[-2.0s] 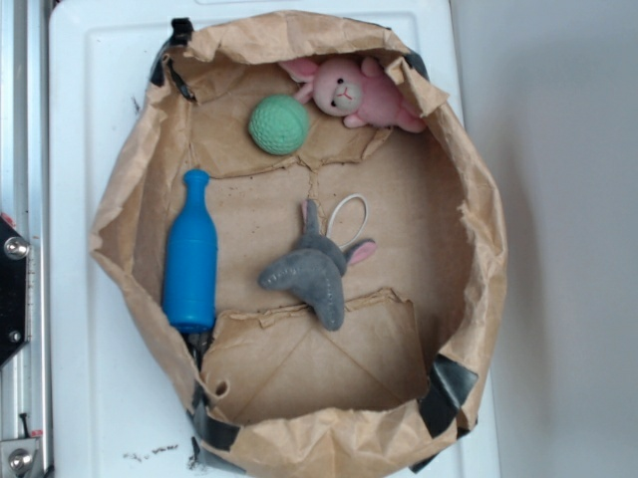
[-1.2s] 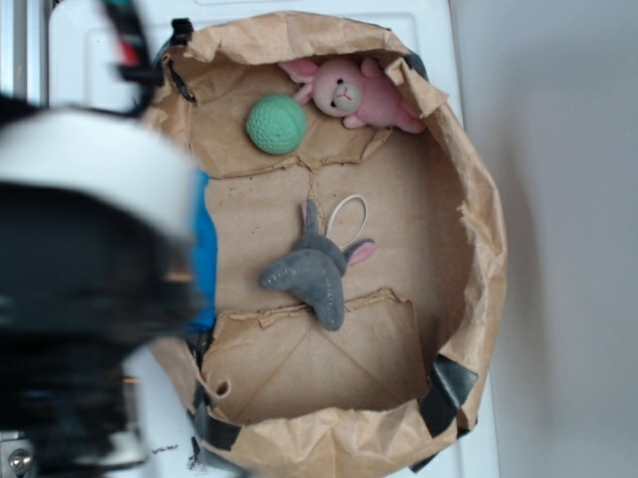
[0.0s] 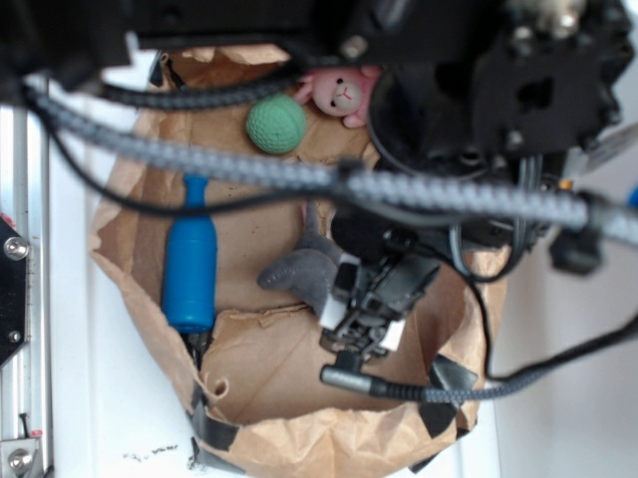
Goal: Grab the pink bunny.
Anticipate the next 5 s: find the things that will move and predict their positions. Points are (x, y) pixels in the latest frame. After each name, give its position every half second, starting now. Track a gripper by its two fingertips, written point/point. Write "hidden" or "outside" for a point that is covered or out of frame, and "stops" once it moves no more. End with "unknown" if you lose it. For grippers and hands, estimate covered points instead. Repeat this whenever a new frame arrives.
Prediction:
pink plush bunny: (357, 94) hidden hidden hidden hidden hidden hidden (363, 94) (369, 96) hidden (365, 104)
green ball: (276, 124) hidden hidden hidden hidden hidden hidden hidden hidden (293, 126) (293, 126)
robot gripper: (394, 254)/(424, 144) (337, 262)/(361, 168) (352, 255)/(371, 160) (367, 244)/(381, 150) (384, 219)/(391, 129) (390, 198)/(401, 114) (371, 194)/(386, 110) (353, 190)/(372, 105) (374, 179)/(394, 100) (361, 167)/(377, 83) (334, 144)/(349, 70)

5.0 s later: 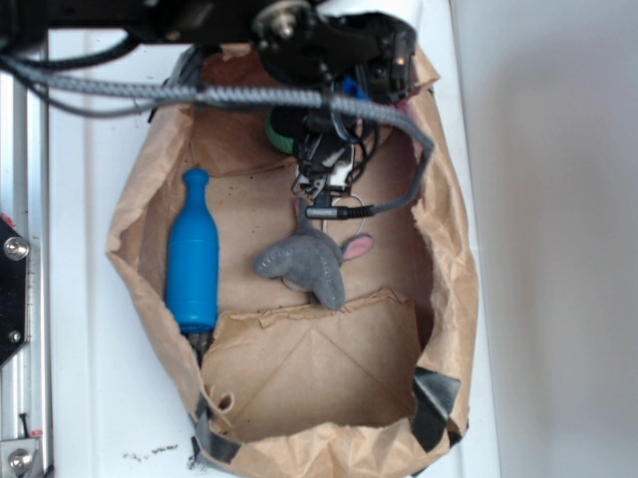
robot gripper: (334, 144)/(349, 70) (355, 140)/(361, 66) (364, 149)/(379, 70) (380, 154)/(402, 74) (399, 162)/(423, 82) (408, 171)/(432, 91) (380, 180)/(401, 97) (345, 166)/(366, 85) (304, 134)/(329, 60) (333, 143)/(353, 67) (351, 159)/(374, 80)

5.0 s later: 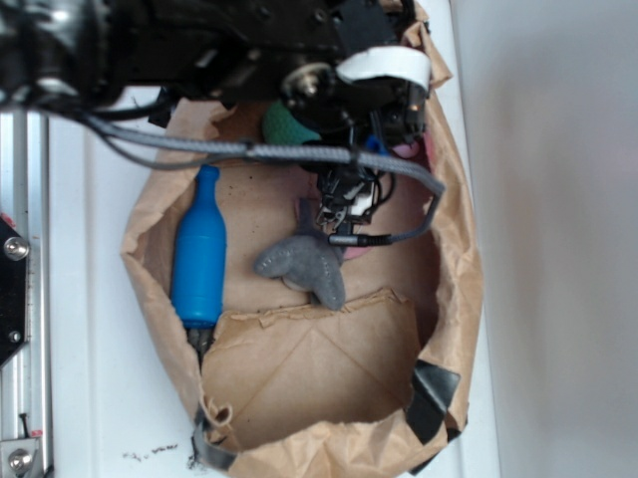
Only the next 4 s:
pink plush bunny: (373, 114) (374, 115) (381, 121) (394, 124) (411, 125) (410, 125) (409, 124) (380, 120) (351, 117)
green ball: (292, 125) (296, 127) (302, 129) (310, 125) (320, 118) (320, 120) (319, 121) (300, 127) (281, 132)
robot gripper: (351, 159)/(374, 80) (367, 159)/(392, 80) (383, 159)/(405, 83) (402, 159)/(421, 87) (424, 159)/(439, 90) (424, 155)/(437, 92) (424, 151)/(434, 94) (399, 144)/(411, 87) (374, 139)/(389, 80)

